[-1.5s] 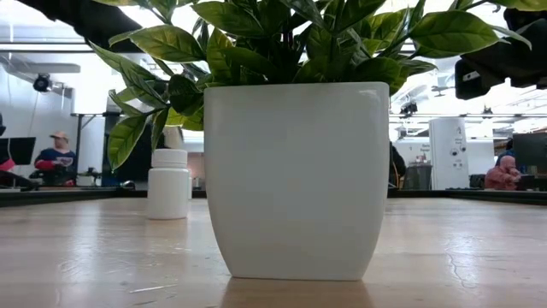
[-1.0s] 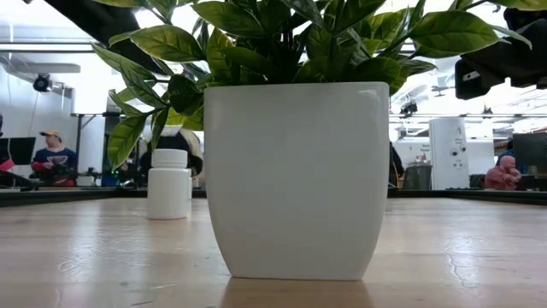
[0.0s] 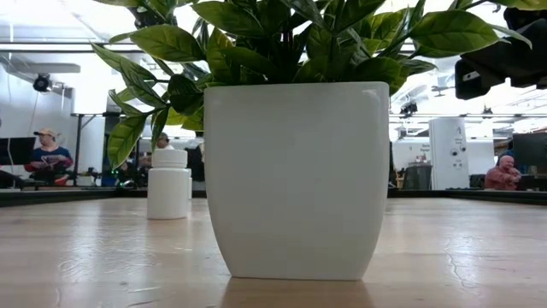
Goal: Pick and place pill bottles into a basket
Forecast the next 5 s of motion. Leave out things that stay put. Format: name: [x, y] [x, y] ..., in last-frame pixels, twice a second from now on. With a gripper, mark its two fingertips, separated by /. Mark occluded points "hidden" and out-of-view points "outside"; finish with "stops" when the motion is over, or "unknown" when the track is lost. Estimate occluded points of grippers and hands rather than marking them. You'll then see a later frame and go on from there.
left gripper: [190, 94]/[214, 94] [185, 96]/[214, 96] [181, 98]/[214, 98] [179, 98]/[214, 98] [179, 103]/[214, 103] [179, 115]/[214, 115] [182, 141]/[207, 136] [172, 160]/[187, 153] [167, 171]/[186, 166] [167, 174]/[184, 170] [169, 175]/[184, 171]

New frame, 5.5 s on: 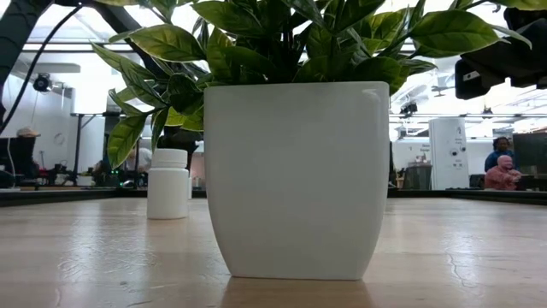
white pill bottle: [177, 185] [177, 185] [178, 171] hidden hidden hidden hidden hidden hidden hidden hidden
left gripper: [170, 175]/[183, 173] [170, 175]/[183, 173] [171, 163]/[184, 160] [184, 96]/[197, 94] [209, 77]/[222, 75] [231, 79]/[244, 77] [250, 87]/[263, 86] [263, 96]/[275, 94] [272, 105]/[284, 103] [277, 114]/[290, 112] [281, 122]/[294, 121]

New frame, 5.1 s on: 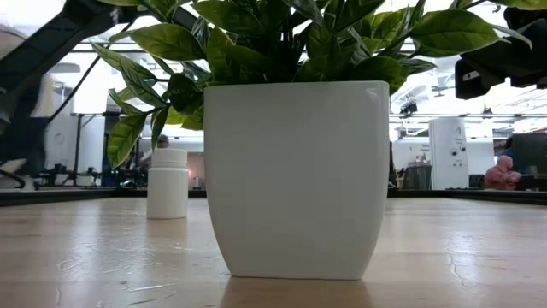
left gripper: [282, 124]/[295, 122] [282, 128]/[299, 127] [275, 128]/[306, 127] [265, 106]/[296, 104] [243, 84]/[276, 82] [219, 79]/[253, 77] [203, 91]/[238, 88] [186, 103]/[222, 98] [181, 115]/[217, 111] [175, 122]/[201, 125] [168, 123]/[187, 134]

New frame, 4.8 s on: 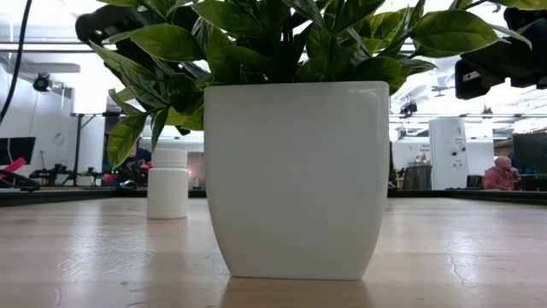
left gripper: [171, 124]/[187, 134] [164, 122]/[187, 133] [159, 137]/[185, 144] [159, 173]/[181, 172] [162, 171]/[178, 171] [178, 134]/[194, 134] [194, 96]/[210, 96] [213, 71]/[228, 71] [227, 64]/[242, 64] [241, 71]/[256, 71] [257, 83]/[273, 83]

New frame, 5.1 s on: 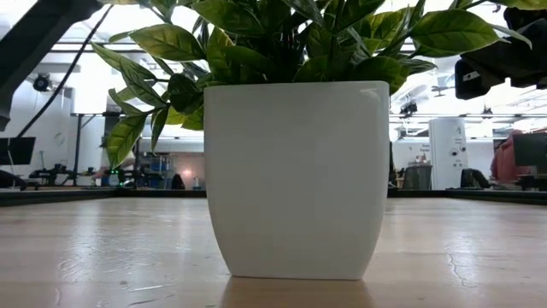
left gripper: [261, 86]/[276, 86] [268, 96]/[283, 96] [275, 107]/[290, 107] [279, 114]/[295, 114] [281, 118]/[297, 118] [282, 121]/[298, 121] [283, 124]/[298, 124] [284, 127]/[299, 127] [281, 128]/[302, 128] [277, 128]/[307, 128] [271, 115]/[303, 115]

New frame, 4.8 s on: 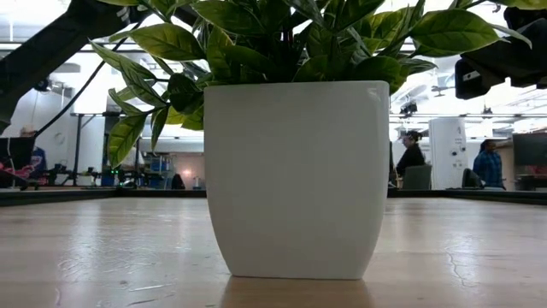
left gripper: [276, 127]/[308, 127] [264, 98]/[296, 98] [244, 69]/[277, 69] [218, 43]/[251, 43] [203, 24]/[237, 24] [197, 13]/[231, 13] outside outside outside outside outside

